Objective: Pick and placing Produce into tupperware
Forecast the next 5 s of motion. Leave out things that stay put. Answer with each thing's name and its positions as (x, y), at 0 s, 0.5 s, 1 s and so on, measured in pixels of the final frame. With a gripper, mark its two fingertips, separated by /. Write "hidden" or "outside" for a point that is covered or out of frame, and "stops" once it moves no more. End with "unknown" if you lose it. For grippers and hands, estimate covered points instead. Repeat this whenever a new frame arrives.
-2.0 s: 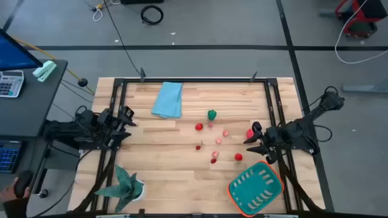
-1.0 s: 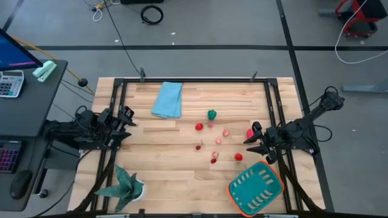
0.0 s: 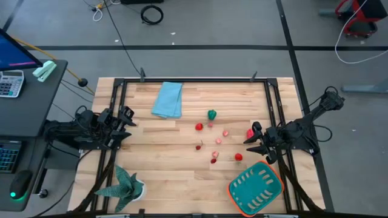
robot's left gripper: (136, 125)/(131, 134) (132, 124)/(128, 133) (129, 123)/(126, 133) (130, 122)/(126, 132) (141, 119)/(137, 127) (141, 120)/(138, 129) (142, 121)/(139, 130) (143, 123)/(140, 131) (142, 122)/(140, 130) (136, 116)/(133, 125) (135, 115)/(132, 124)
robot's right gripper: (247, 150)/(244, 144) (247, 153)/(244, 147) (247, 154)/(244, 147) (250, 151)/(247, 144) (249, 138)/(247, 130) (238, 131)/(238, 124) (224, 126)/(225, 118) (217, 114)/(219, 107) (218, 109)/(219, 104) (213, 117)/(214, 111) (213, 113)/(215, 107)

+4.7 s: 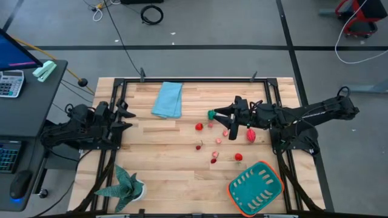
robot's right gripper: (213, 117)/(214, 111) (215, 112)/(216, 106) (216, 110)/(217, 104) (216, 90)/(219, 85) (207, 96)/(210, 92) (213, 99)/(219, 95) (233, 116)/(239, 114) (243, 129)/(250, 127) (249, 136)/(257, 133) (250, 136)/(259, 133) (246, 134)/(254, 130)

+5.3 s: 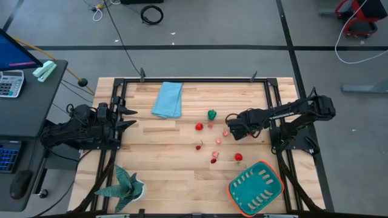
pinkish-red oval fruit: (250, 131) (243, 132) (235, 146) (247, 177) hidden hidden (244, 194) stops
robot's left gripper: (137, 112)/(136, 121) (137, 112)/(136, 121) (137, 112)/(136, 121) (136, 111)/(135, 120) (135, 111)/(134, 119) (135, 111)/(134, 119) (134, 110)/(133, 119) (134, 110)/(133, 119) (144, 99)/(144, 108) (174, 107)/(176, 116) (190, 117)/(190, 125)
robot's right gripper: (244, 132)/(252, 129) (237, 132)/(245, 130) (225, 147)/(232, 143) (244, 181)/(253, 178) (248, 190)/(256, 186) (242, 194)/(251, 189) (243, 194)/(252, 190) (223, 168)/(232, 165) (212, 132)/(221, 128) (212, 128)/(220, 123) (214, 127)/(221, 122)

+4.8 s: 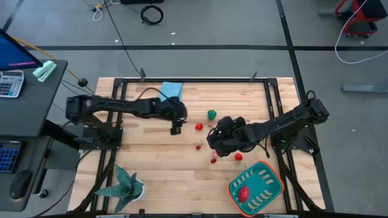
red strawberry: (199, 127) (199, 127) (199, 127) (199, 127) (199, 127) (200, 128) (209, 140) (218, 156) hidden (230, 159) (232, 159)
dark red cherry: (213, 160) (213, 160) (213, 160) (213, 160) (213, 160) (213, 160) (213, 160) hidden hidden (199, 133) (198, 129)
small pink fruit: (215, 154) (215, 154) (215, 154) (215, 154) (215, 154) (215, 154) (215, 154) hidden hidden (210, 138) (209, 136)
robot's left gripper: (187, 114)/(188, 122) (194, 119)/(194, 127) (198, 121)/(199, 129) (201, 123)/(202, 130) (200, 123)/(201, 131) (201, 124)/(202, 131) (212, 137)/(212, 144) (225, 165)/(222, 173) (232, 166)/(229, 174) (236, 162)/(232, 170) (232, 157)/(229, 167)
robot's right gripper: (214, 128)/(221, 123) (214, 127)/(221, 122) (214, 127)/(221, 122) (214, 127)/(221, 122) (214, 127)/(221, 122) (215, 125)/(222, 120) (217, 115)/(225, 110) (220, 110)/(228, 106) (230, 109)/(237, 106) stops

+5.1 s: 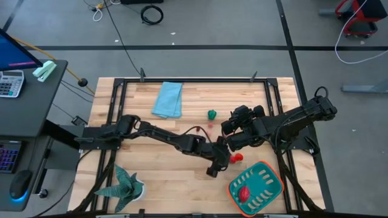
robot's left gripper: (231, 154)/(228, 165) (229, 151)/(226, 161) (231, 160)/(228, 171) (235, 159)/(234, 169) (233, 152)/(233, 162) (228, 151)/(229, 160) (229, 146)/(231, 155) (229, 143)/(231, 152) (234, 142)/(235, 152) stops
robot's right gripper: (231, 111)/(239, 108) (231, 112)/(238, 108) (231, 116)/(238, 113) (231, 121)/(237, 116) (232, 122)/(237, 116) (232, 122)/(237, 116) (232, 122)/(237, 116) (232, 122)/(237, 116) (232, 122)/(237, 116) (232, 121)/(237, 115) (231, 116)/(236, 110)

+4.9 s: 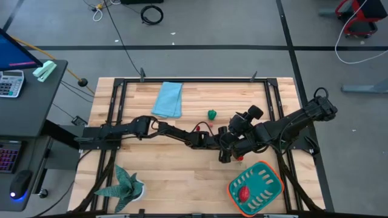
red strawberry: hidden hidden (236, 148) (238, 160) (238, 175) (241, 183) (244, 187) (243, 188) (242, 186) stops
robot's left gripper: (236, 140)/(237, 150) (236, 142)/(237, 150) (238, 143)/(239, 151) (239, 153)/(240, 161) (240, 175)/(239, 185) (242, 177)/(241, 187) (250, 182)/(248, 192) (244, 182)/(241, 191) (244, 181)/(240, 192) (233, 163)/(232, 171) (203, 143)/(202, 143)
robot's right gripper: (231, 118)/(236, 112) (231, 112)/(237, 107) (242, 108)/(247, 102) (255, 103)/(260, 99) (255, 104)/(260, 99) (253, 105)/(258, 100) (253, 105)/(258, 100) (253, 105)/(258, 100) (252, 105)/(258, 100) (253, 115)/(258, 110) (254, 136)/(257, 133)

